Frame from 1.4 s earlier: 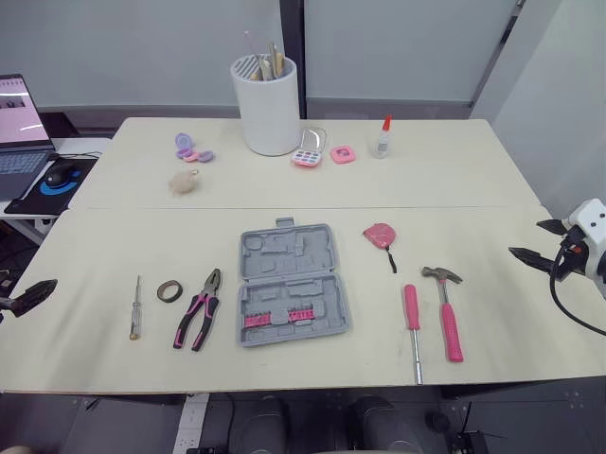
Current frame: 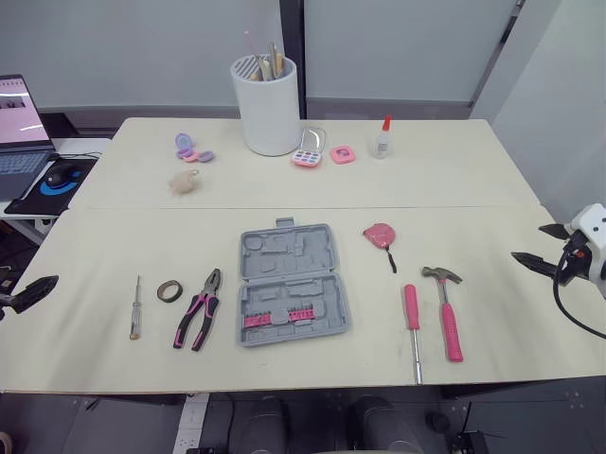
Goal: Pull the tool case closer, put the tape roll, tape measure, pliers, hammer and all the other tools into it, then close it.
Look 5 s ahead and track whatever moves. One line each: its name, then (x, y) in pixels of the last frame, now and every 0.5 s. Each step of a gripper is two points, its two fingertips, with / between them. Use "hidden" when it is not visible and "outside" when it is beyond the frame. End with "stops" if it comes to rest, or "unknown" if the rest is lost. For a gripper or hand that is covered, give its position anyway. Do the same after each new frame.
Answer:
gray plastic tool case: (292, 284) (292, 284) (292, 284) (292, 284) (292, 284) (294, 284) (301, 290) (312, 306) (312, 325) (312, 332) (312, 339)
left gripper: (59, 276)/(11, 268) (115, 279)/(82, 271) (172, 281)/(152, 275) (228, 284)/(223, 279) (238, 281)/(233, 278) (246, 283)/(242, 280) (257, 285)/(253, 282) (267, 299)/(263, 296) (265, 318)/(260, 315) (265, 324)/(260, 322) (265, 331)/(260, 328)
right gripper: (510, 253)/(538, 228) (460, 254)/(480, 236) (409, 256)/(422, 245) (359, 258)/(364, 253) (349, 267)/(354, 264) (339, 271)/(343, 267) (341, 278)/(345, 274) (355, 298)/(359, 294) (356, 314)/(361, 311) (357, 321)/(362, 318) (358, 327)/(363, 324)

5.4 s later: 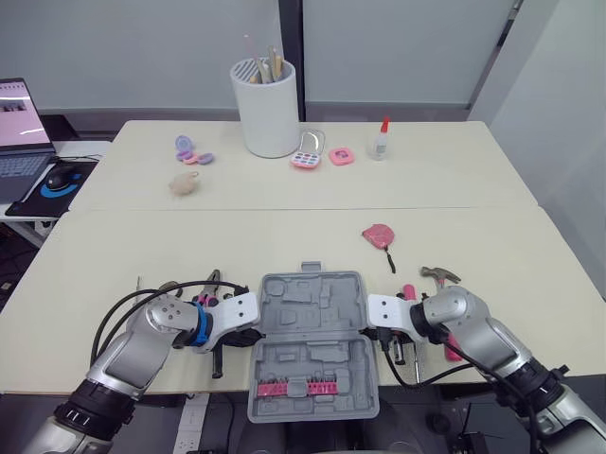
black tape roll: (169, 291) (169, 291) (169, 291) (169, 291) (169, 291) (164, 295) (167, 292) (170, 291) (169, 291) (169, 290) (181, 283)
left gripper: (265, 336)/(260, 333) (185, 313)/(169, 303) (106, 291)/(77, 274) (81, 289)/(48, 271) (74, 292)/(38, 276) (94, 311)/(59, 293) (118, 347)/(83, 331) (142, 332)/(111, 317) (167, 309)/(144, 293) (183, 302)/(167, 285) (198, 291)/(187, 277)
right gripper: (359, 332)/(364, 329) (422, 306)/(432, 290) (485, 280)/(501, 251) (505, 274)/(523, 244) (513, 274)/(531, 244) (456, 262)/(470, 228) (356, 246)/(361, 195) (317, 256)/(319, 198) (324, 273)/(329, 219) (333, 277)/(339, 225) (336, 286)/(342, 234)

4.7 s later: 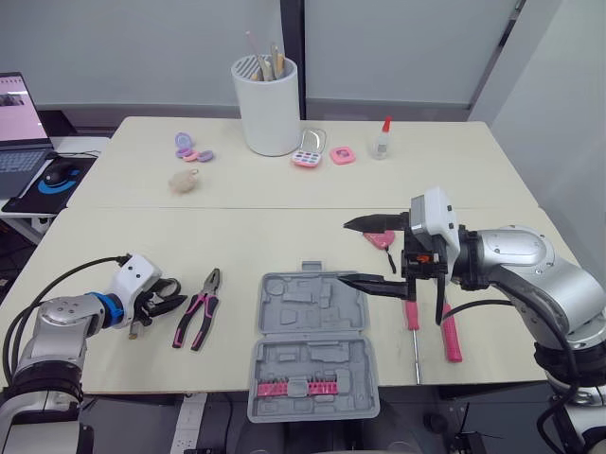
black tape roll: (169, 289) (190, 279) (211, 269) (256, 275) (268, 281) (273, 285) (274, 287) (276, 291) stops
left gripper: (187, 297)/(174, 281) (205, 286)/(196, 274) (222, 276)/(218, 268) (266, 282)/(263, 275) (277, 287)/(275, 279) (282, 289)/(279, 282) (283, 291)/(280, 284) (285, 297)/(282, 285) (284, 289)/(278, 276) (287, 288)/(282, 275) (289, 291)/(283, 280)
right gripper: (336, 277)/(343, 225) (336, 292)/(341, 239) (335, 306)/(339, 253) (337, 314)/(342, 262) (339, 312)/(346, 262) (340, 311)/(347, 261) (340, 310)/(347, 260) (340, 308)/(347, 258) (340, 308)/(348, 259) (342, 310)/(350, 260) (346, 310)/(353, 261)

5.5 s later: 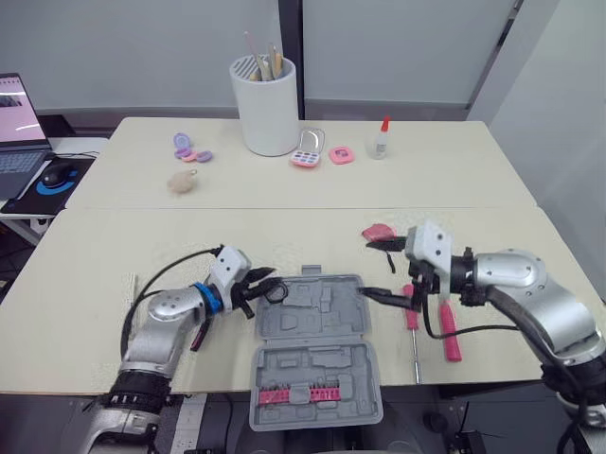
pink tape measure: (380, 236) (380, 236) (380, 236) (380, 236) (380, 236) (380, 236) (380, 236) (380, 236) (380, 236) (381, 259) (383, 283)
left gripper: (283, 279)/(276, 269) (169, 258)/(147, 234) (58, 278)/(21, 261) (46, 284)/(8, 269) (107, 273)/(75, 250) (255, 249)/(236, 207) (306, 253)/(291, 207) (316, 260)/(301, 214) (317, 258)/(303, 211) (316, 279)/(304, 231) (316, 302)/(306, 252)
right gripper: (356, 288)/(365, 245) (455, 256)/(472, 220) (509, 266)/(526, 235) (514, 269)/(532, 237) (482, 264)/(502, 236) (399, 254)/(423, 232) (376, 256)/(396, 242) (376, 258)/(390, 250) (384, 257)/(389, 253) (382, 279)/(388, 275) (386, 302)/(393, 294)

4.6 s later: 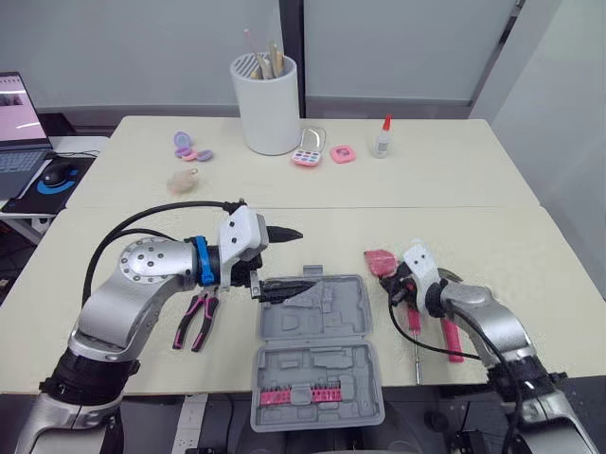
pink tape measure: (382, 264) (384, 288) (386, 312) (388, 337) (388, 337) (388, 337) (389, 337) (397, 314) (363, 292) (347, 294) (346, 293)
left gripper: (316, 283)/(304, 236) (315, 307)/(306, 256) (314, 331)/(309, 277) (313, 355)/(312, 297) (315, 374)/(315, 311) (315, 384)/(316, 320) (313, 383)/(315, 320) (309, 344)/(300, 285) (294, 330)/(281, 279) (290, 328)/(277, 277) (288, 330)/(276, 278)
right gripper: (382, 283)/(387, 279) (388, 306)/(394, 298) (394, 330)/(401, 316) (400, 354)/(407, 335) (394, 359)/(392, 324) (389, 360)/(382, 317) (384, 355)/(381, 319) (388, 332)/(385, 297) (355, 309)/(359, 275) (340, 309)/(347, 275) (337, 308)/(343, 269)

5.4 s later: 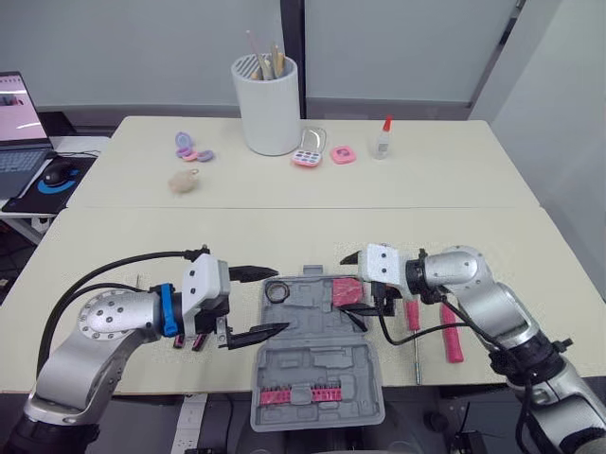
left gripper: (290, 323)/(279, 272) (293, 321)/(282, 269) (294, 323)/(283, 271) (292, 327)/(280, 276) (253, 308)/(237, 266) (86, 283)/(55, 260) (57, 288)/(19, 273) (62, 290)/(25, 274) (89, 294)/(52, 280) (133, 301)/(93, 289) (176, 308)/(134, 298)
right gripper: (337, 307)/(339, 263) (337, 294)/(341, 274) (336, 297)/(342, 280) (339, 299)/(345, 282) (370, 287)/(378, 253) (491, 261)/(508, 228) (517, 270)/(536, 244) (509, 274)/(526, 247) (470, 278)/(483, 246) (410, 282)/(417, 241) (350, 286)/(350, 236)

